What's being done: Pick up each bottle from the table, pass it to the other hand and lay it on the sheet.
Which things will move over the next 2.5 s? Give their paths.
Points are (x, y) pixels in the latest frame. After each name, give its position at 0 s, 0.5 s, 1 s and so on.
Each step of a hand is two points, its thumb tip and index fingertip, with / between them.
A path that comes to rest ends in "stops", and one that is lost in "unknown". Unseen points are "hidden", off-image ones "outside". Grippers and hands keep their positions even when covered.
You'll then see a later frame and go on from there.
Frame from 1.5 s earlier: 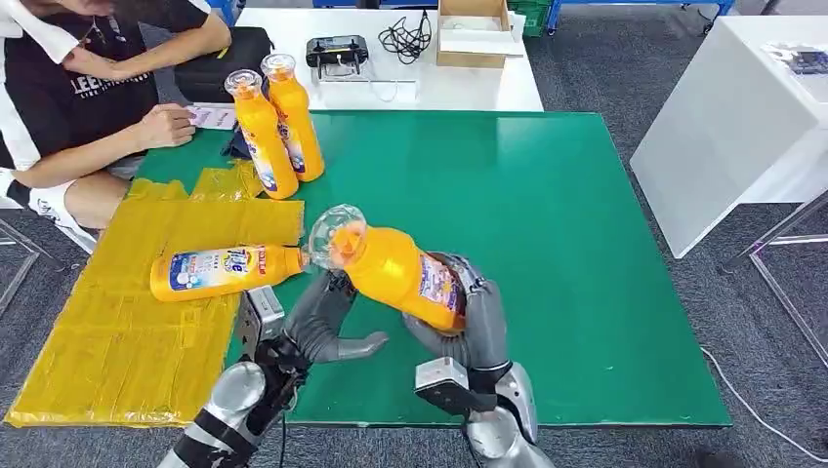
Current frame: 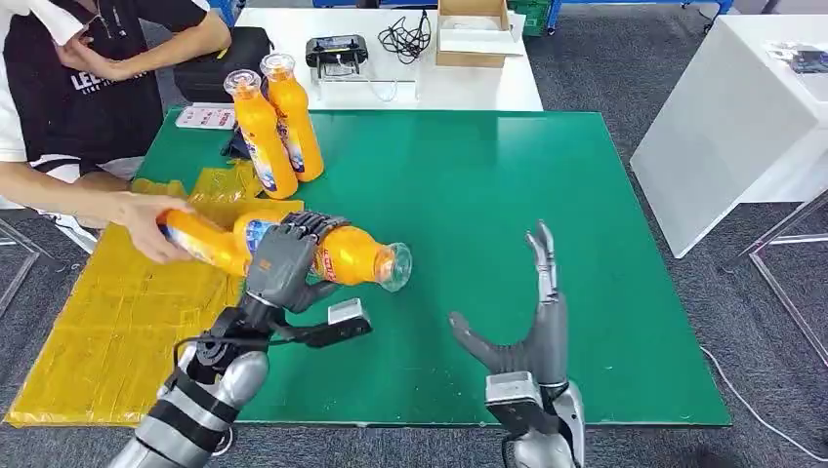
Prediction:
orange detergent bottle: (320, 251) (291, 260) (263, 269) (245, 273) stops
orange detergent bottle: (217, 247) (212, 203) (207, 158) (204, 132) stops
left robot hand: (338, 282)/(348, 222) (328, 283)/(326, 232) (318, 284)/(303, 241) (314, 296)/(290, 252) (320, 326)/(292, 264) (326, 356)/(293, 276)
right robot hand: (453, 315)/(529, 234) (481, 314)/(568, 235) (510, 312)/(607, 236) (525, 322)/(624, 248) (522, 348)/(608, 276) (519, 374)/(593, 305)
human hand (person's right) on the left: (194, 209)/(192, 255) (192, 182)/(193, 219) (189, 154)/(194, 183) (186, 133)/(195, 155) (182, 122)/(193, 140) (178, 112)/(191, 125)
human hand (person's left) on the right: (78, 40)/(57, 43) (77, 43)/(58, 48) (76, 45)/(59, 53) stops

